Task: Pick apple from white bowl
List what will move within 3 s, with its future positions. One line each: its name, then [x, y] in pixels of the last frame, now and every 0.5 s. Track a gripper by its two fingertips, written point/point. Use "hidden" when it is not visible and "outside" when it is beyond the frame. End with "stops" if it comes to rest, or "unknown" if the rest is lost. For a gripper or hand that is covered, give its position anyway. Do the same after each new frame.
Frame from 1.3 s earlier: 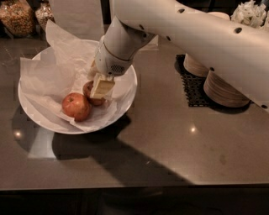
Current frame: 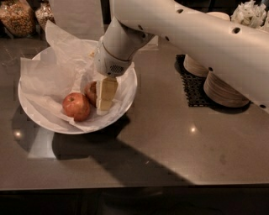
dark red apple: [96, 94] [96, 94] [96, 94] [96, 93] [96, 93] [95, 92] [93, 89]
robot gripper: [102, 114]/[93, 69] [100, 113]/[92, 71] [98, 112]/[90, 73] [96, 105]/[90, 79] [95, 103]/[90, 81] [94, 103]/[89, 80] [92, 101]/[87, 76]

